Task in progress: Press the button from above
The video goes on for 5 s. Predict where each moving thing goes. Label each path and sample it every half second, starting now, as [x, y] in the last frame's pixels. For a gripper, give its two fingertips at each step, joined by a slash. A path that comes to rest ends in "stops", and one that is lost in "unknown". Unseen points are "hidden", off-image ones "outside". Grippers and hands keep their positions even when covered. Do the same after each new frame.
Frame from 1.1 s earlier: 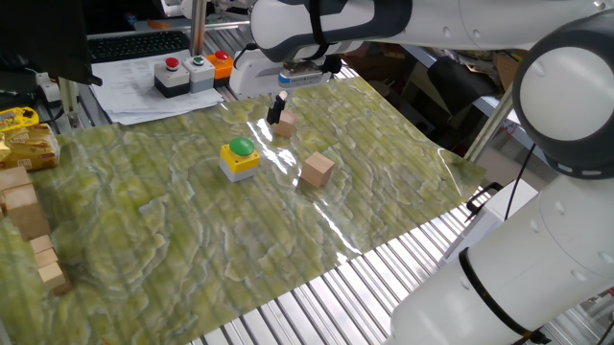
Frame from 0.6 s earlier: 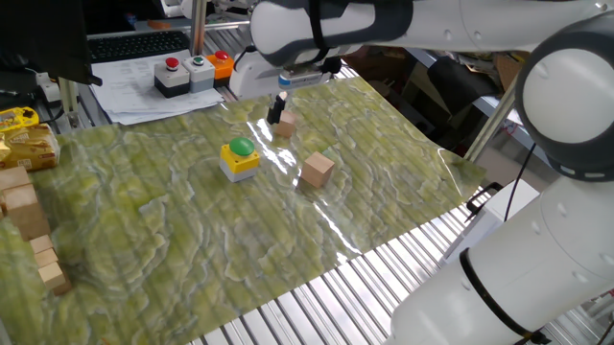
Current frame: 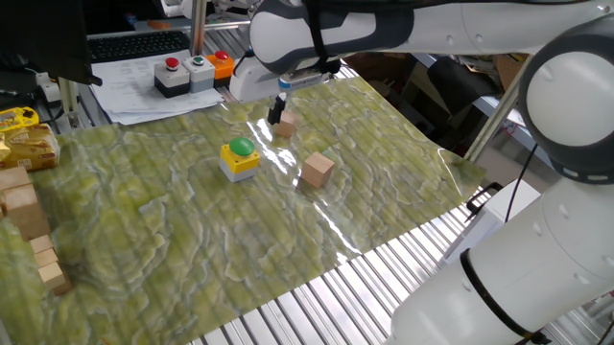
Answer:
robot gripper: [271, 124]/[275, 123] [262, 110]/[267, 109] [251, 92]/[257, 91] [252, 90]/[258, 89] [253, 84]/[259, 83] [255, 58]/[261, 58] [252, 67]/[258, 66] [249, 78]/[254, 77] [248, 94]/[253, 93] stops

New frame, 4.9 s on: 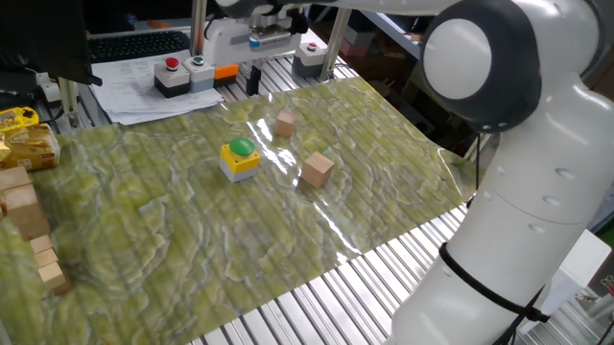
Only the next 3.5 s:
robot gripper: [248, 94]/[254, 93] [247, 103]/[251, 103] [245, 121]/[249, 120] [241, 136]/[246, 135] [239, 141]/[244, 140] [238, 146]/[243, 145] [245, 141]/[249, 140] [253, 129]/[258, 128]

